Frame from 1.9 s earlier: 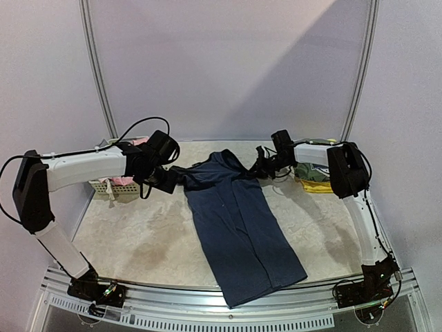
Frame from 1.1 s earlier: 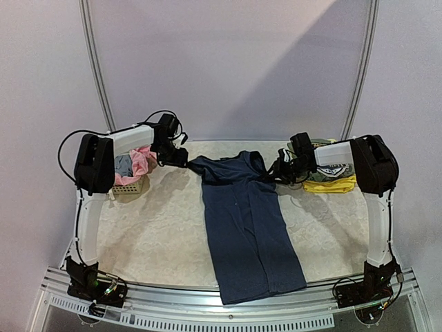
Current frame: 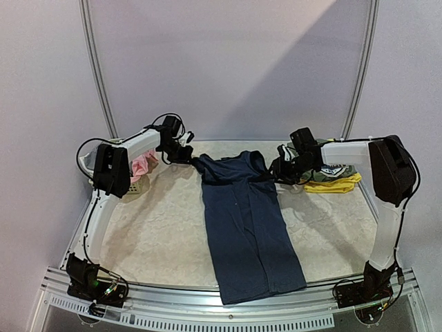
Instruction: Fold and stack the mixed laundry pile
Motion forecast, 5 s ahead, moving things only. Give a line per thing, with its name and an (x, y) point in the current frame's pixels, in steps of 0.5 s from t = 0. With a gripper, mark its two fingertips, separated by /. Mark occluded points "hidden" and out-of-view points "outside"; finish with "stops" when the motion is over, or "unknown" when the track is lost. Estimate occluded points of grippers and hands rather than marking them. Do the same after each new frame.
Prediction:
robot's left gripper: (192, 163)/(192, 163) (196, 141)/(196, 141) (185, 146)/(193, 147) (189, 159)/(196, 159) (194, 158)/(194, 158) (197, 147)/(197, 147) (204, 136)/(204, 136) (209, 139)/(217, 137) (189, 127)/(207, 125) (177, 160)/(197, 166) (183, 181)/(202, 192)
robot's right gripper: (265, 177)/(275, 181) (269, 176)/(282, 181) (270, 175)/(286, 180) (269, 178)/(285, 183) (269, 179)/(285, 183) (268, 179)/(285, 183) (268, 179)/(284, 183) (267, 179)/(283, 183) (271, 181)/(287, 185) (272, 187)/(289, 190) (277, 193)/(297, 195)

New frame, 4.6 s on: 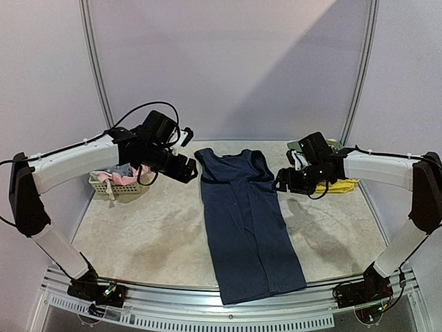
navy printed shirt: (247, 226) (247, 226) (247, 226) (247, 226) (247, 226) (247, 226) (247, 226) (247, 226) (247, 225) (245, 222) (242, 211)
robot's left gripper: (177, 167)/(197, 175) (185, 190)/(203, 202) (199, 223)/(213, 239) (209, 271)/(217, 290) (216, 290)/(221, 306) (222, 290)/(227, 306) (227, 298)/(228, 299) (228, 297)/(228, 297) (228, 297)/(228, 297) (226, 288)/(226, 288) (218, 264)/(218, 264)
robot's right gripper: (272, 188)/(290, 190) (280, 196)/(303, 198) (284, 214)/(308, 214) (283, 259)/(306, 255) (289, 279)/(311, 275) (291, 283)/(312, 279) (289, 282)/(308, 280) (297, 286)/(307, 284) (301, 287)/(302, 287) (298, 272)/(298, 272) (292, 249)/(292, 249)

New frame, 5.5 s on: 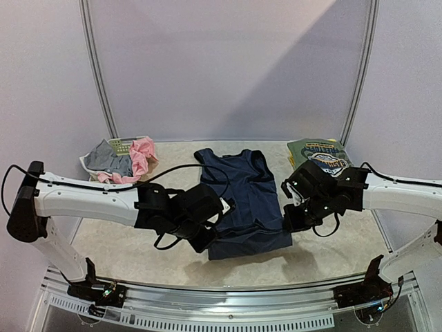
navy printed shirt: (242, 205) (241, 200) (239, 198) (239, 196) stops
robot's left gripper: (212, 235)/(212, 235) (208, 212)/(208, 212) (203, 206)/(203, 206) (204, 203)/(204, 203) (205, 201)/(205, 201) (194, 178)/(211, 189) (211, 198)/(219, 203) (219, 207)/(226, 212) (209, 191)/(218, 196) (211, 189)/(222, 196) (224, 221)/(231, 228)
robot's right gripper: (284, 226)/(285, 226) (274, 205)/(274, 205) (270, 195)/(270, 195) (269, 191)/(270, 191) (268, 193)/(269, 193) (260, 179)/(278, 182) (246, 197)/(254, 197) (254, 224)/(260, 224) (259, 224)/(267, 223) (245, 201)/(254, 201) (253, 206)/(260, 207)

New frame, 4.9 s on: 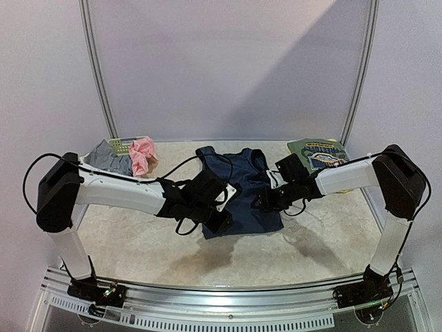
navy printed shirt: (238, 194) (238, 194) (235, 197) (235, 197) (235, 197) (235, 197) (235, 197) (234, 198) (235, 199) (239, 202) (243, 204)
robot's left gripper: (224, 217)/(232, 224) (224, 232)/(230, 238) (214, 237)/(220, 242) (199, 228)/(211, 238) (185, 236)/(201, 247) (188, 238)/(203, 246) (195, 236)/(207, 242) (204, 239)/(204, 239) (204, 243)/(204, 243) (209, 241)/(209, 241) (204, 210)/(204, 210)
robot's right gripper: (252, 206)/(259, 207) (257, 210)/(264, 211) (261, 212)/(268, 213) (262, 199)/(275, 201) (276, 218)/(295, 221) (275, 229)/(288, 232) (271, 230)/(278, 232) (273, 233)/(273, 233) (272, 227)/(273, 227) (283, 225)/(284, 225) (290, 185)/(291, 185)

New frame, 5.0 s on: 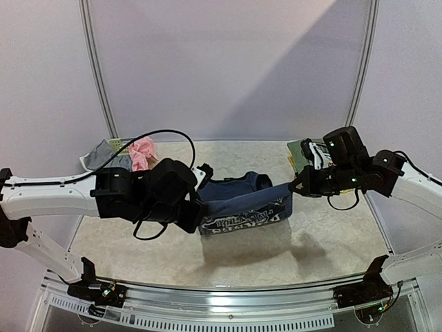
navy printed shirt: (243, 204) (241, 199) (238, 195) (235, 193) (234, 194) (233, 195) (234, 195) (234, 195) (233, 196) (224, 203) (219, 206)
robot's left gripper: (205, 213)/(205, 213) (196, 186)/(196, 186) (196, 175)/(196, 175) (195, 175)/(195, 175) (178, 164)/(195, 169) (180, 156)/(192, 160) (186, 199)/(204, 208) (192, 218)/(206, 226) (202, 226)/(202, 226) (183, 235)/(184, 235) (178, 237)/(179, 237)
robot's right gripper: (290, 187)/(291, 187) (278, 165)/(279, 165) (270, 158)/(271, 158) (262, 161)/(263, 161) (257, 155)/(273, 158) (258, 174)/(266, 175) (265, 199)/(277, 199) (265, 184)/(279, 185) (270, 181)/(286, 183) (264, 174)/(279, 176) (244, 173)/(255, 173)

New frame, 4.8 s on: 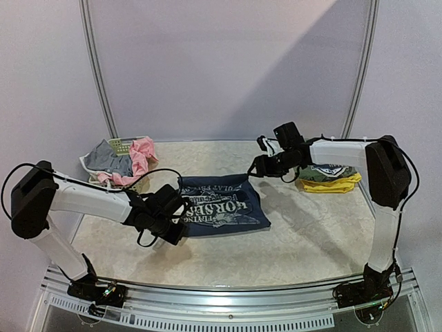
robot's left gripper: (180, 236)/(180, 236) (178, 237)/(178, 237) (178, 237)/(178, 237) (176, 237)/(178, 238) (172, 210)/(186, 216) (173, 181)/(185, 184) (185, 184)/(195, 186) (180, 189)/(189, 191) (175, 181)/(188, 184) (192, 162)/(210, 176) (234, 199)/(243, 223)
robot's right gripper: (248, 173)/(260, 174) (239, 180)/(246, 178) (242, 172)/(243, 172) (245, 173)/(254, 173) (250, 169)/(260, 169) (244, 199)/(247, 199) (248, 218)/(250, 218) (255, 226)/(258, 225) (254, 211)/(269, 209) (267, 197)/(290, 197) (279, 197)/(301, 200)

